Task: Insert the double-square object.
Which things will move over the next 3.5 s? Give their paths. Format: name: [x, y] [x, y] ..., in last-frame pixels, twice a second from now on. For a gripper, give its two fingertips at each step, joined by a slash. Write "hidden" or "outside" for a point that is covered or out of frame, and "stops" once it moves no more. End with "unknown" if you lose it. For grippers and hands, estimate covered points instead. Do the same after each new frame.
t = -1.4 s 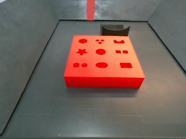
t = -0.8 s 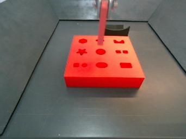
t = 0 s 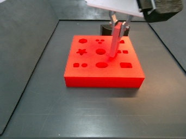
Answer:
red double-square peg: [116, 39] [121, 39] [125, 38] [126, 34] [126, 36] [123, 37] stops
gripper: [123, 37]/[112, 34] [128, 38]/[118, 34] [131, 33]/[123, 29] [129, 31]/[124, 26] [128, 35]/[126, 29] [124, 36]/[122, 31] [128, 37]/[125, 31] [125, 37]/[123, 31]

